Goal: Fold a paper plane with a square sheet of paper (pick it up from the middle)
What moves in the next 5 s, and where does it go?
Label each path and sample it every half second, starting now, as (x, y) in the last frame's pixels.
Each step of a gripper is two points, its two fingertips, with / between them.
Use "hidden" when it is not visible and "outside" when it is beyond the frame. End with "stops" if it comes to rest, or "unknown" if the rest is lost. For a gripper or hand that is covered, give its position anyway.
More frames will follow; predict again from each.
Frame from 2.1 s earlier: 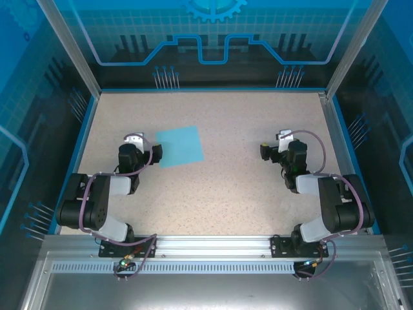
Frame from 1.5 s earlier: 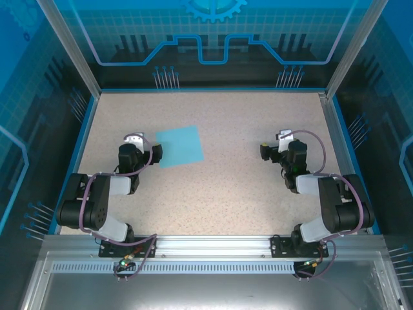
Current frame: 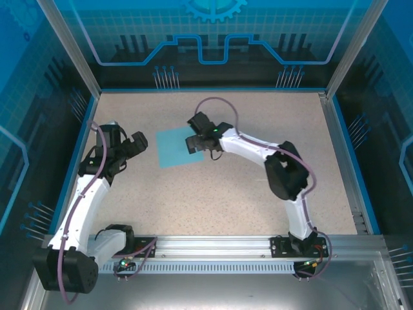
light blue paper sheet: (179, 147) (187, 150) (195, 153) (215, 162) (227, 170) (230, 171) (230, 171) (230, 171) (231, 170) (226, 169) (207, 173)
robot's left gripper: (118, 150)/(140, 139) (120, 154)/(141, 143) (120, 155)/(141, 144) (123, 156)/(144, 145) (125, 156)/(146, 145) (125, 156)/(146, 145) (125, 156)/(146, 146) (126, 157)/(147, 146) (127, 157)/(147, 147) (141, 167)/(159, 156) (162, 176)/(178, 167)
robot's right gripper: (194, 145)/(215, 139) (189, 154)/(209, 148) (199, 159)/(219, 151) (239, 182)/(261, 176) (216, 164)/(238, 163) (217, 171)/(239, 170) (217, 171)/(238, 171) (219, 171)/(237, 171) (222, 171)/(236, 171) (220, 169)/(225, 170) (206, 173)/(211, 175)

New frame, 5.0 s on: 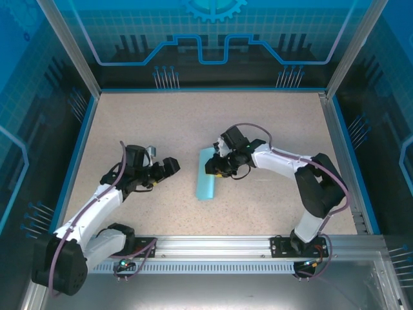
light blue paper sheet: (207, 173) (214, 181) stops
robot's left gripper: (162, 176)/(178, 167) (170, 179)/(186, 170) (171, 179)/(186, 171) (178, 177)/(192, 170) (193, 181)/(200, 177) (198, 182)/(202, 179) (199, 183)/(203, 181) (201, 183)/(203, 181) (198, 178)/(200, 177) (204, 182)/(205, 181) (207, 185)/(208, 185)
robot's right gripper: (206, 173)/(211, 175) (212, 179)/(224, 180) (215, 179)/(227, 179) (214, 181)/(227, 180) stops

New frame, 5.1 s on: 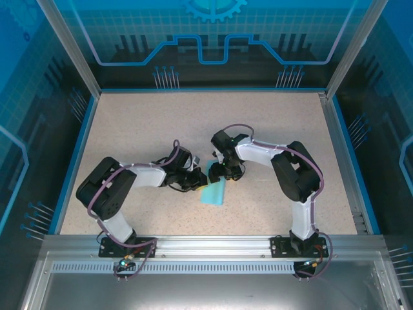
robot's right gripper: (215, 185)/(228, 182) (215, 185)/(228, 182) (213, 182)/(227, 180) (214, 176)/(225, 176) (213, 183)/(214, 183) (215, 186)/(216, 187) (220, 188)/(221, 188) (229, 187)/(230, 187) (212, 183)/(213, 183) (217, 183)/(218, 183) (227, 178)/(228, 178)

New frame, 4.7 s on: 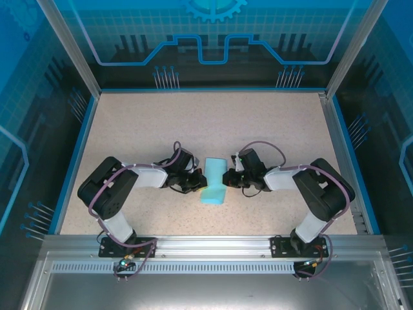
robot's right gripper: (223, 180)/(224, 181) (216, 173)/(217, 173) (219, 176)/(219, 176) (226, 169)/(227, 169) (214, 167)/(214, 167) (224, 163)/(224, 163) (216, 166)/(217, 167) (219, 172)/(219, 173) (230, 159)/(231, 159) (219, 186)/(219, 186) (216, 193)/(216, 193)

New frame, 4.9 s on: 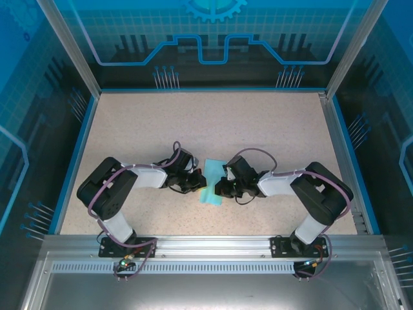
robot's left gripper: (204, 188)/(205, 188) (204, 188)/(204, 188) (204, 188)/(204, 188) (204, 188)/(204, 188) (204, 188)/(204, 188) (204, 188)/(204, 188) (205, 187)/(205, 187) (196, 184)/(202, 181) (188, 191)/(196, 188) (201, 191)/(205, 189) (222, 197)/(223, 197)
robot's right gripper: (215, 192)/(216, 193) (222, 200)/(223, 200) (214, 196)/(214, 196) (222, 205)/(223, 205) (217, 191)/(218, 191) (216, 199)/(217, 200) (227, 201)/(228, 201) (216, 179)/(219, 179) (215, 182)/(218, 183) (224, 185)/(226, 185) (228, 181)/(228, 181)

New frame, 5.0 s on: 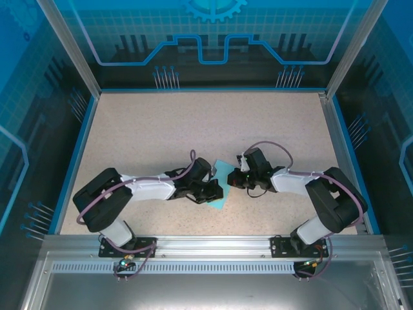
robot's left gripper: (222, 197)/(223, 197) (224, 197)/(224, 197) (222, 198)/(222, 198) (222, 197)/(222, 197) (223, 196)/(223, 196) (224, 196)/(224, 196) (223, 197)/(223, 197) (226, 190)/(226, 190) (230, 187)/(230, 187) (229, 189)/(229, 189) (227, 199)/(227, 199)
robot's right gripper: (228, 181)/(228, 181) (226, 185)/(226, 185) (226, 183)/(226, 183) (229, 175)/(229, 175) (234, 165)/(234, 165) (240, 156)/(240, 156) (232, 171)/(232, 171) (230, 173)/(230, 173) stops

